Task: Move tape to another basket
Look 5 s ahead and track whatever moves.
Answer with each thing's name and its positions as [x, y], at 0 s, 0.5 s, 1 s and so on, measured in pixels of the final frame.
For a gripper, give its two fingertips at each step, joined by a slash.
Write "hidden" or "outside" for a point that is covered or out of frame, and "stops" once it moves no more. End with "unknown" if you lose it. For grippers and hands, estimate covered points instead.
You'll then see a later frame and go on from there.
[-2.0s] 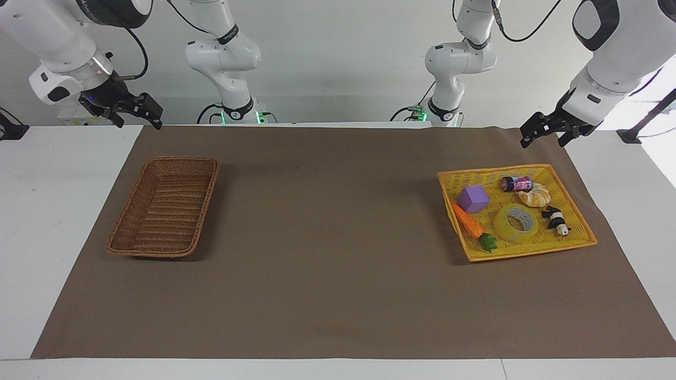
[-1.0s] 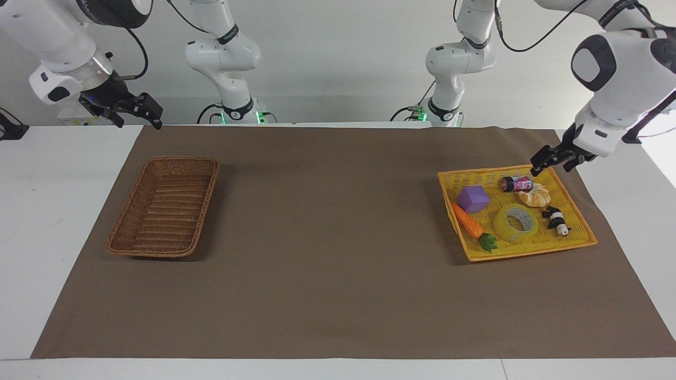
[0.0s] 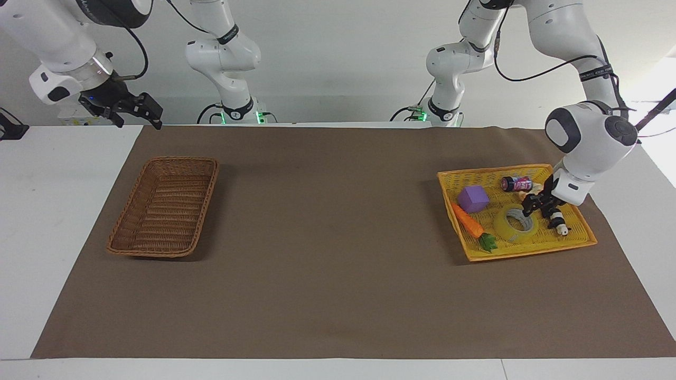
yellow tape roll: [515, 223] [515, 223] [517, 224] [490, 216] [402, 198] [384, 196] stops
robot's left gripper: [526, 216]/[543, 213] [521, 226]/[535, 223] [525, 226]/[531, 225] [515, 217]/[521, 215] [409, 199]/[415, 197] [393, 199]/[399, 198] stops
robot's right gripper: [123, 125]/[158, 127] [123, 125]/[158, 127] [123, 125]/[158, 127] [123, 125]/[158, 127] [123, 125]/[158, 127] [128, 125]/[163, 125] [200, 156]/[223, 142] [294, 205]/[310, 191] [339, 208]/[358, 195] [350, 208]/[370, 195] [356, 206]/[376, 192]

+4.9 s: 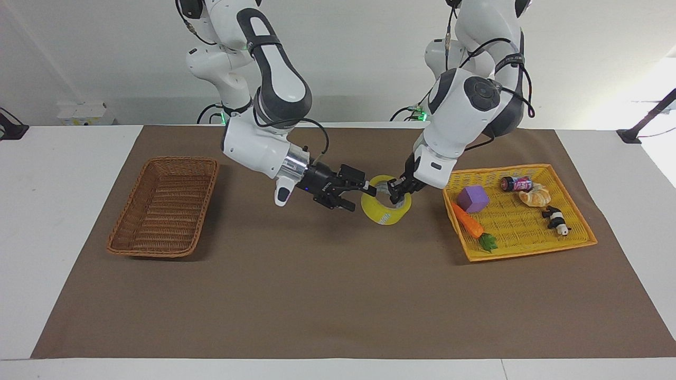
yellow tape roll: [386, 199] [386, 199] [385, 199] [384, 199] [383, 201] [375, 205] [316, 212] [209, 206] [169, 194] [178, 195] [179, 196]
robot's left gripper: [394, 201]/[400, 199] [394, 201]/[400, 199] [393, 201]/[399, 199] [393, 200]/[399, 198] [391, 192]/[413, 185] [497, 173]/[524, 164] [565, 169]/[594, 162] [564, 168]/[592, 161] [550, 161]/[581, 154] [531, 152]/[565, 147] [524, 152]/[558, 148]
robot's right gripper: [355, 207]/[375, 193] [361, 203]/[381, 188] [363, 203]/[381, 190] [368, 202]/[380, 193] [367, 204]/[378, 196] [367, 204]/[378, 196] [315, 218]/[325, 211] [183, 208]/[189, 200] [156, 195]/[161, 186] [167, 199]/[174, 191] [167, 200]/[174, 193]

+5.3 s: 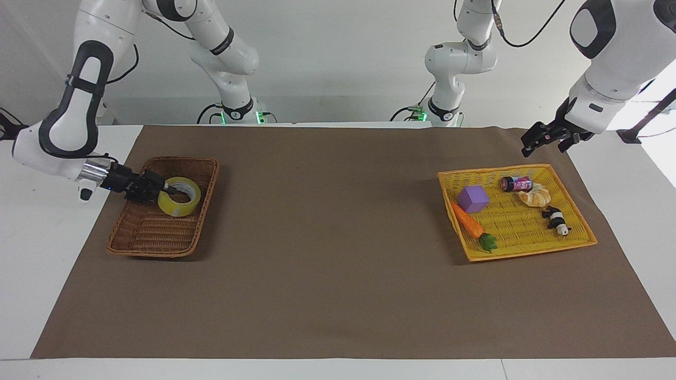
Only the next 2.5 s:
robot's right gripper: [167, 200]/[175, 192] [155, 204]/[170, 190] [123, 203]/[150, 189] [109, 167]/[145, 160] [94, 128]/[135, 123] [101, 132]/[141, 129]

